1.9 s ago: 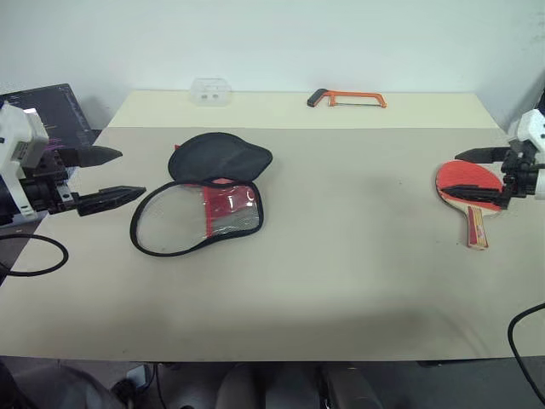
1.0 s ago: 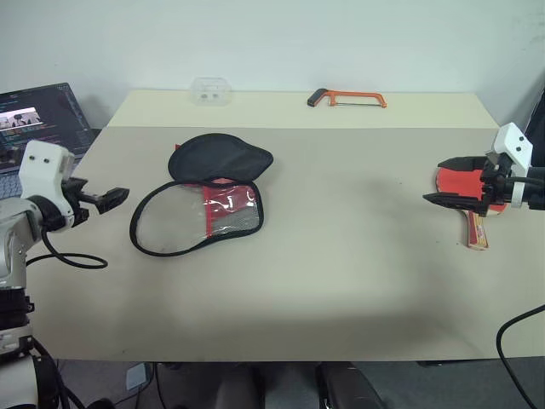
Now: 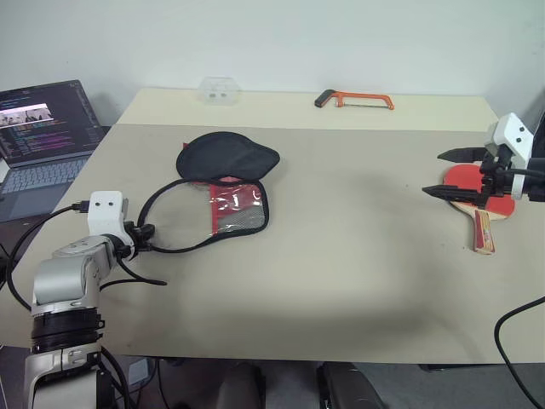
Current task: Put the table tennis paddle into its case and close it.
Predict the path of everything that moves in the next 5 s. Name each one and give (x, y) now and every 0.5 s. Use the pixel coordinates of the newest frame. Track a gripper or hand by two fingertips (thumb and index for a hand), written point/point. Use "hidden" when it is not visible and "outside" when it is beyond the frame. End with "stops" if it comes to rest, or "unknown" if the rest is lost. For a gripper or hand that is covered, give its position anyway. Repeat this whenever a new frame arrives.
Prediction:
red and black paddle case: (212, 191) (231, 195) (251, 199) (274, 208) (295, 209) (313, 199) (321, 190) (332, 192) (339, 198) stops
blue and white plush zipper charm: hidden hidden hidden (274, 194) (281, 198) (283, 199) (286, 194) (290, 194) (292, 197) stops
left gripper: (153, 228)/(143, 232) (166, 197)/(159, 197) (180, 166)/(174, 163) (216, 153)/(212, 151) (245, 150)/(241, 148) (263, 140)/(259, 137) (269, 133)/(265, 130) (283, 135)/(278, 131) (288, 132)/(275, 122) (303, 141)/(285, 123) (297, 190)/(279, 177)
right gripper: (422, 189)/(437, 157) (420, 190)/(436, 158) (419, 190)/(435, 158) (425, 188)/(441, 156) (427, 182)/(443, 149) (426, 173)/(444, 140) (424, 171)/(443, 138) (422, 170)/(441, 138) (420, 169)/(440, 138) (419, 172)/(439, 139) (420, 176)/(439, 144)

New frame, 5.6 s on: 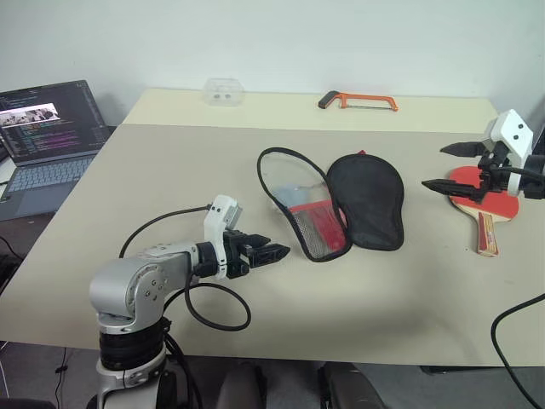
red and black paddle case: (335, 203) (338, 203) (338, 205) (332, 187) (332, 171) (324, 161) (324, 171) (324, 171) (327, 171) (324, 171) (319, 171)
blue and white plush zipper charm: (290, 200) (291, 200) (290, 201) (290, 195) hidden hidden (284, 174) (278, 173) (282, 172) (279, 172) (274, 172)
left gripper: (290, 250)/(272, 240) (310, 240)/(294, 239) (319, 233)/(306, 232) (299, 207)/(294, 206) (300, 187)/(295, 185) (295, 178)/(288, 176) (311, 193)/(290, 184) (265, 201)/(248, 177) (274, 211)/(261, 183) (280, 216)/(267, 188) (280, 214)/(266, 186)
right gripper: (422, 182)/(439, 150) (422, 181)/(440, 148) (421, 181)/(440, 148) (420, 179)/(439, 147) (418, 174)/(437, 142) (416, 176)/(435, 144) (416, 177)/(435, 146) (419, 180)/(453, 170) (469, 210)/(502, 210) (468, 226)/(497, 225) (471, 220)/(484, 219)

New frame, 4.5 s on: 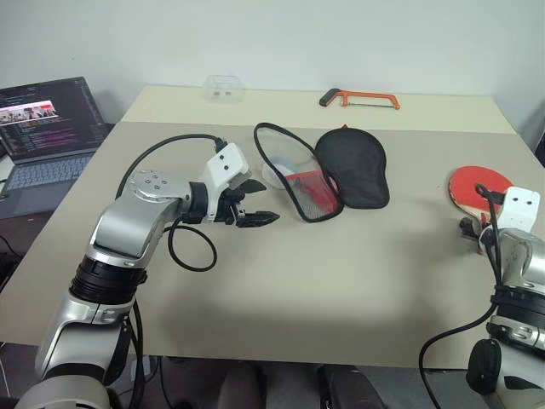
red and black paddle case: (324, 171) (319, 171) (320, 171) (321, 171) (318, 170) (319, 171) (319, 171) (320, 171) (323, 171) (327, 171) (340, 170)
red table tennis paddle: (485, 200) (474, 196) (413, 140) (346, 147) (342, 153) (345, 154) (348, 159) (347, 160) (351, 160) (355, 160) (357, 161)
left gripper: (280, 216)/(267, 188) (280, 214)/(266, 186) (278, 212)/(263, 184) (276, 216)/(259, 190) (271, 219)/(254, 194) (269, 221)/(251, 195) (268, 220)/(250, 194) (267, 219)/(250, 194) (278, 211)/(260, 186) (292, 202)/(273, 177) (320, 193)/(301, 170)
right gripper: (468, 226)/(497, 225) (471, 220)/(484, 219) (413, 171)/(426, 170) (351, 178)/(364, 177) (348, 179)/(361, 177) (351, 179)/(363, 177) (350, 183)/(367, 180) (338, 181)/(374, 176) (367, 180)/(394, 164) (396, 190)/(415, 159) (390, 193)/(411, 165)

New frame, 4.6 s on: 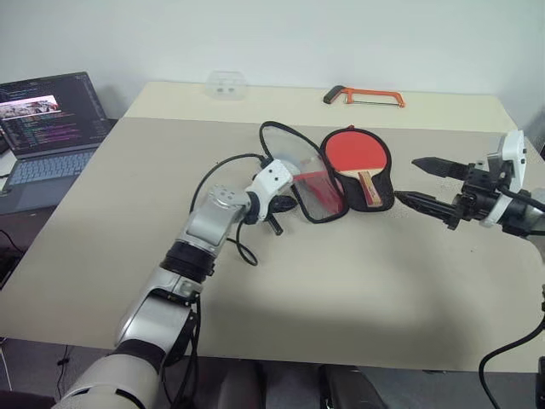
red and black paddle case: (330, 171) (343, 170) (356, 168) (354, 169) (353, 170) (349, 170) (344, 170) (339, 170) (335, 189) (331, 223) (326, 256)
red table tennis paddle: (358, 161) (357, 161) (356, 161) (354, 162) (353, 164) (349, 164) (344, 164) (339, 164) (335, 182) (329, 214) (324, 245)
blue and white plush zipper charm: (284, 170) (283, 169) (282, 169) (281, 170) (282, 172) (278, 173) (274, 173) (271, 174) (272, 176) (275, 179) (277, 183)
left gripper: (298, 203)/(277, 179) (325, 190)/(307, 168) (352, 177)/(336, 158) (329, 183)/(309, 160) (289, 223)/(269, 194) (285, 228)/(266, 200) (285, 232)/(266, 204) (285, 232)/(265, 204) (286, 234)/(266, 206) (287, 237)/(268, 207) (288, 240)/(270, 209)
right gripper: (393, 193)/(411, 162) (389, 193)/(411, 166) (385, 193)/(410, 170) (379, 182)/(398, 180) (368, 179)/(377, 187) (364, 179)/(372, 189) (360, 182)/(365, 192) (357, 190)/(361, 195) (353, 217)/(356, 222) (348, 258)/(350, 264) (343, 299)/(344, 306)

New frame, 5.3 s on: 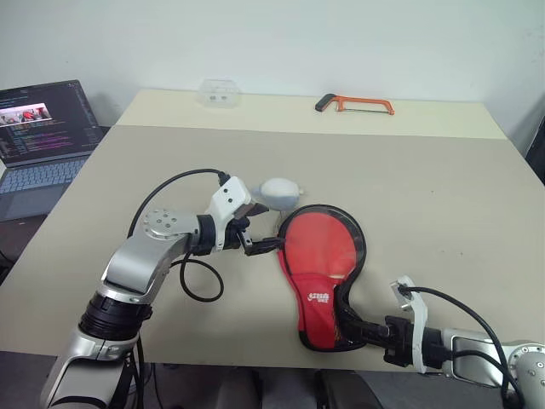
red and black paddle case: (324, 273) (319, 285) (322, 290) (323, 288) (331, 289) (327, 288) (325, 286) (324, 287) stops
red table tennis paddle: (321, 261) (318, 270) (319, 272) (320, 271) (327, 272) (323, 270) (321, 270) (321, 270) stops
blue and white plush zipper charm: (278, 194) (277, 200) (280, 199) (282, 197) (295, 196) (295, 197) (294, 198) (288, 175) hidden hidden (345, 192)
left gripper: (286, 240)/(269, 210) (283, 245)/(267, 214) (283, 244)/(267, 212) (284, 210)/(264, 182) (299, 189)/(281, 162) (305, 200)/(291, 176) (304, 199)/(294, 184) (296, 174)/(289, 162) (324, 175)/(317, 164) (364, 187)/(361, 176) (357, 203)/(353, 189)
right gripper: (339, 321)/(340, 328) (333, 339)/(334, 346) (338, 351)/(345, 338) (362, 249)/(375, 216) (292, 249)/(313, 225) (285, 247)/(309, 227) (286, 245)/(311, 226) (288, 243)/(312, 224) (286, 245)/(310, 225) (285, 247)/(309, 228) (277, 251)/(300, 232)
human hand: outside outside outside outside outside outside outside outside (10, 182)/(60, 153) (10, 266)/(112, 191) (0, 234)/(29, 217)

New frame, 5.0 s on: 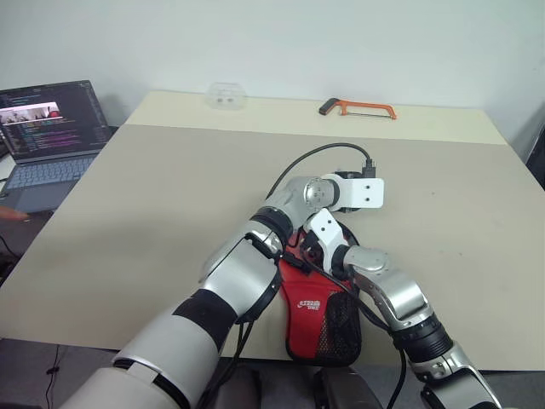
red and black paddle case: (320, 287) (320, 287) (321, 287) (323, 287) (325, 287) (326, 287) (327, 287) (329, 287) stops
red table tennis paddle: (317, 270) (317, 270) (318, 270) (320, 270) (323, 270) (324, 270) (324, 270) (326, 270) (329, 271) stops
blue and white plush zipper charm: (345, 192) (342, 188) (342, 187) (344, 187) (346, 187) (348, 186) (353, 185) (386, 184) (419, 219) (425, 287) (411, 371)
left gripper: (357, 203)/(353, 189) (332, 155)/(325, 118) (306, 158)/(295, 115) (320, 200)/(305, 163) (334, 242)/(316, 210) (340, 259)/(320, 229) (341, 258)/(322, 228) stops
right gripper: (277, 251)/(300, 232) (288, 249)/(309, 225) (306, 244)/(323, 219) (315, 221)/(330, 199) (323, 198)/(338, 179) (331, 191)/(344, 173) (342, 186)/(349, 174) (377, 187)/(383, 176) (413, 222)/(418, 210) (420, 294)/(420, 275) (413, 382)/(405, 358)

